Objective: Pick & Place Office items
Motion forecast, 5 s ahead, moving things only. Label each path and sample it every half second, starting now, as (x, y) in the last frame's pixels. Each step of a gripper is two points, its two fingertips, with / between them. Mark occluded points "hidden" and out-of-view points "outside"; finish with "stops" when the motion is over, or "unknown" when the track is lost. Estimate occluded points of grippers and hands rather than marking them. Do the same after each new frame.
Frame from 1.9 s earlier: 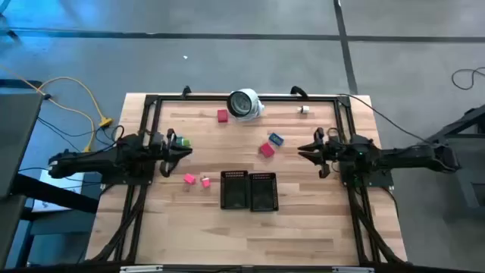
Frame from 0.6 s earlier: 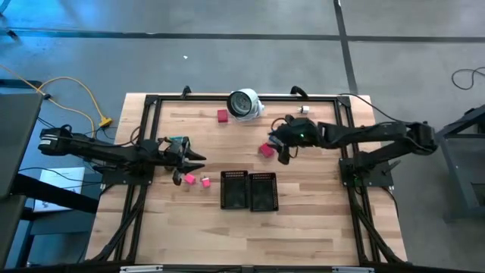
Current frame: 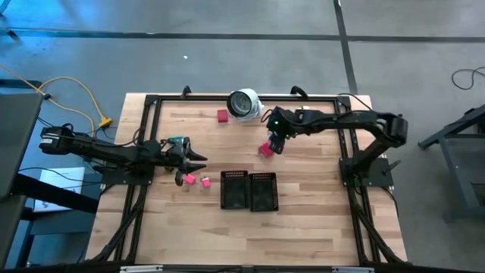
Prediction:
small blue box: (276, 139) (276, 139) (276, 139) (276, 139) hidden hidden hidden hidden hidden (237, 174) (237, 175)
robot's left gripper: (207, 160)/(206, 166) (207, 161)/(206, 166) (207, 161)/(206, 166) (207, 161)/(206, 166) (207, 161)/(206, 167) (207, 162)/(206, 167) (207, 161)/(206, 167) (207, 157)/(207, 163) (214, 160)/(213, 166) (229, 173)/(229, 179) (235, 175)/(235, 182)
robot's right gripper: (272, 138)/(276, 131) (275, 139)/(279, 132) (275, 142)/(279, 135) (275, 144)/(278, 137) (276, 141)/(280, 135) (279, 139)/(279, 138) (280, 132)/(280, 131) (260, 135)/(260, 134) (245, 161)/(245, 160) (237, 176)/(237, 175) (238, 180)/(238, 179)

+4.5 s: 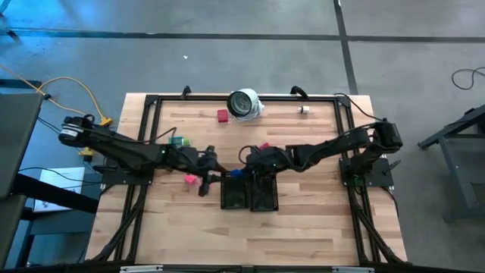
robot's right gripper: (237, 176)/(237, 175) (238, 180)/(238, 179) (237, 180)/(237, 179) (237, 180)/(237, 178) (237, 182)/(237, 177) (239, 181)/(239, 169) (257, 170)/(259, 157) (264, 171)/(266, 158) stops

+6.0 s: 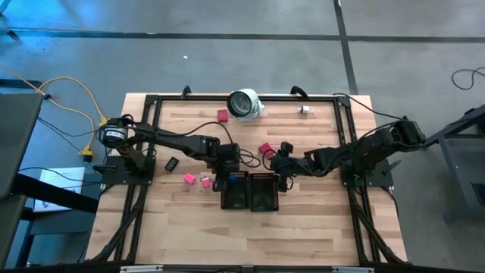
robot's left gripper: (229, 177)/(229, 180) (230, 176)/(230, 181) (233, 172)/(233, 179) (229, 149)/(229, 158) (223, 152)/(223, 160) (224, 164)/(223, 172) (216, 167)/(215, 176) (209, 166)/(207, 175) (210, 169)/(209, 178) stops
robot's right gripper: (266, 172)/(268, 160) (266, 172)/(268, 160) (266, 173)/(268, 161) (265, 170)/(267, 158) (257, 152)/(260, 142) (259, 138)/(265, 130) (265, 147)/(270, 139) (266, 145)/(272, 138) (265, 155)/(271, 147) (261, 154)/(267, 146) (261, 157)/(267, 150)

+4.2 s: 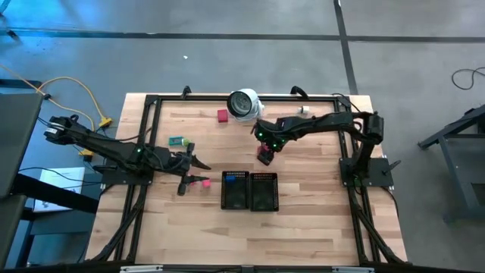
pinkish-red box: (265, 150) (265, 150) (264, 149) (263, 149) (254, 144) (246, 146) (244, 149) stops
robot's left gripper: (211, 170)/(209, 178) (211, 170)/(210, 178) (211, 170)/(209, 179) (210, 170)/(209, 179) (211, 168)/(210, 177) (220, 161)/(220, 168) (231, 158)/(231, 165) (234, 150)/(235, 157) (238, 149)/(240, 156) (237, 147)/(239, 153) (235, 145)/(238, 151)
robot's right gripper: (264, 156)/(270, 148) (260, 153)/(267, 146) (261, 158)/(267, 151) (262, 157)/(266, 151) (252, 146)/(256, 139) (245, 153)/(248, 143) (242, 153)/(246, 143) (238, 154)/(242, 145) stops

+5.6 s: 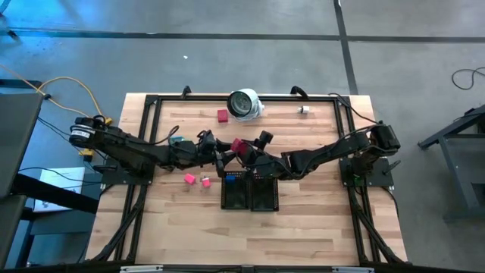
pinkish-red box: (239, 146) (239, 146) (239, 146) (239, 149) (240, 152) (238, 160) (234, 168) (233, 169) (235, 170) (237, 170) (239, 170)
robot's left gripper: (238, 144)/(240, 150) (238, 143)/(240, 148) (238, 142)/(240, 147) (238, 143)/(240, 149) (238, 149)/(240, 155) (238, 157)/(239, 163) (232, 166)/(231, 172) (232, 167)/(232, 173) (234, 167)/(233, 173) (239, 168)/(238, 175) (239, 168)/(238, 175)
robot's right gripper: (236, 153)/(241, 143) (236, 154)/(241, 144) (236, 154)/(241, 144) (235, 160)/(241, 146) (242, 163)/(246, 148) (251, 162)/(255, 147) (245, 177)/(246, 161) (242, 176)/(242, 161) (239, 173)/(240, 158) (239, 175)/(239, 160) (239, 173)/(239, 163)

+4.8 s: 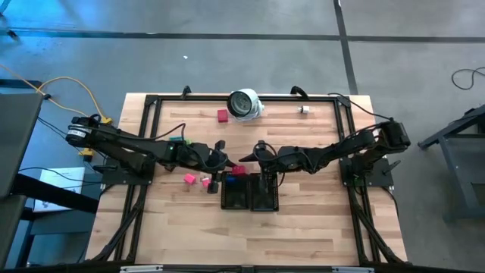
pinkish-red box: (239, 171) (239, 170) (238, 169) (246, 168) (260, 165) (265, 168) (262, 174) (262, 177) stops
robot's left gripper: (239, 168)/(238, 175) (239, 168)/(238, 175) (239, 167)/(238, 175) (236, 163)/(235, 172) (222, 159)/(221, 168) stops
robot's right gripper: (239, 175)/(239, 162) (239, 171)/(239, 166) (239, 171)/(239, 166) (240, 169)/(240, 163) (257, 167)/(257, 162) (265, 171)/(266, 166) (261, 178)/(262, 173) (262, 180)/(262, 176) stops

